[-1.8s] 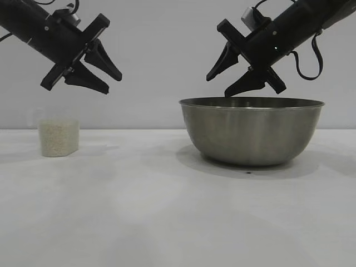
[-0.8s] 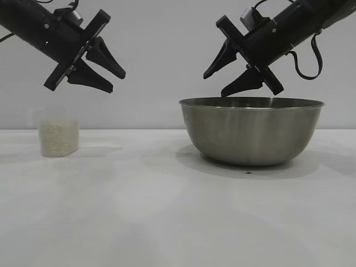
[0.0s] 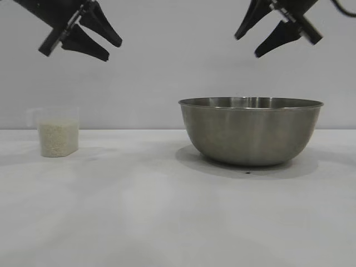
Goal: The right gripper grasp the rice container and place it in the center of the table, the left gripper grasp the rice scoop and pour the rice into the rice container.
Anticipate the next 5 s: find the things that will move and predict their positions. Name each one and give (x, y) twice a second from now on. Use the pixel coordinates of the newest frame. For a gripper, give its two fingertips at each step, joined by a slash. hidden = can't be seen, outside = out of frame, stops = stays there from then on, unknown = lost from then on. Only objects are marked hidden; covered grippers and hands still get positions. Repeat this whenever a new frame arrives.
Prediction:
stainless steel bowl: (251, 131) (251, 131) (251, 131) (251, 131) (251, 131) (251, 131) (253, 127) (253, 117) (229, 106) (198, 105) (186, 127)
left gripper: (120, 45)/(107, 59) (106, 23)/(91, 37) (103, 26)/(88, 40) (101, 28)/(86, 42) stops
right gripper: (236, 38)/(257, 56) (288, 40)/(313, 54) (293, 74)/(320, 86) (296, 108)/(324, 119) (292, 128)/(316, 138) (301, 129)/(310, 134) (305, 127)/(312, 131) (306, 120)/(313, 123) (287, 107)/(294, 110) (260, 103)/(268, 105) (247, 121)/(255, 124)

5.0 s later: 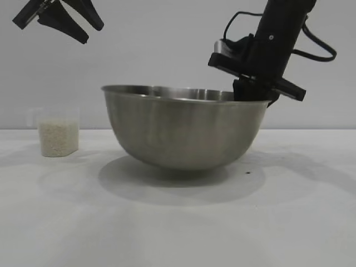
stainless steel bowl: (186, 127) (183, 137) (181, 141) stops
left gripper: (101, 28)/(86, 42) (101, 28)/(85, 42) (101, 28)/(85, 42) (100, 23)/(85, 37) (84, 23)/(67, 35) (49, 33)/(29, 41) (18, 42)/(3, 45) (3, 47)/(0, 49) (1, 47)/(0, 48) stops
right gripper: (247, 121)/(255, 124) (243, 129)/(251, 131) (235, 130)/(252, 134) (234, 103)/(260, 110) (246, 51)/(272, 59) (267, 25)/(295, 32) (285, 21)/(315, 28) (286, 13)/(317, 21) outside outside outside

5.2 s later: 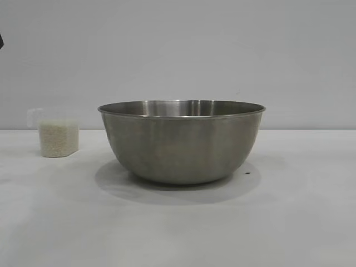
left gripper: (1, 47)/(0, 48) (1, 47)/(0, 48) (1, 47)/(0, 48) (1, 47)/(0, 48) (1, 47)/(0, 48) (1, 47)/(0, 48) (2, 46)/(0, 47) (2, 44)/(0, 45) (3, 42)/(0, 43) (3, 36)/(0, 37) (2, 23)/(0, 26)

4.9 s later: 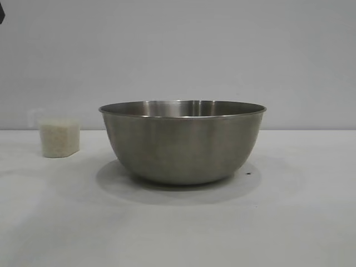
left gripper: (2, 22)/(0, 24) (4, 27)/(0, 32) (2, 36)/(0, 43) outside outside outside outside outside (32, 128)/(21, 141) (44, 126)/(33, 137) (50, 122)/(39, 133)

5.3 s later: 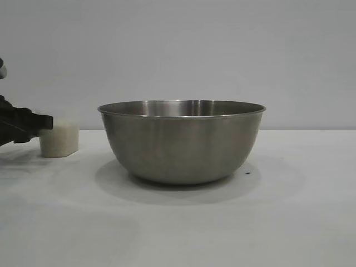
clear plastic rice scoop: (57, 132) (58, 132) (56, 132) (53, 118) (61, 71) (88, 43) (130, 39) (154, 39) (166, 42) (172, 46) (175, 42)
left gripper: (52, 122)/(41, 132) (54, 119)/(43, 128) (53, 118)/(46, 122) (54, 96)/(47, 99) (58, 50)/(51, 53) (80, 19)/(73, 22) (120, 11)/(113, 13) (146, 14)/(138, 12) (157, 22)/(154, 13) (163, 23)/(166, 14) (169, 15)/(175, 9)

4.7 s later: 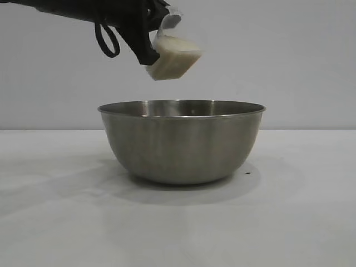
clear plastic rice scoop: (175, 47) (174, 38) (173, 30) (173, 33) (173, 37) (173, 38) (174, 38) (177, 34) (179, 33) (174, 33) (166, 34)
left gripper: (166, 21)/(171, 13) (171, 11)/(177, 5) (173, 3)/(179, 1) (176, 7)/(183, 4) (180, 11)/(188, 7) (183, 12)/(191, 8) (185, 12)/(194, 7) (187, 8)/(195, 4) (177, 7)/(183, 2) (168, 14)/(167, 5) (164, 16)/(157, 11)

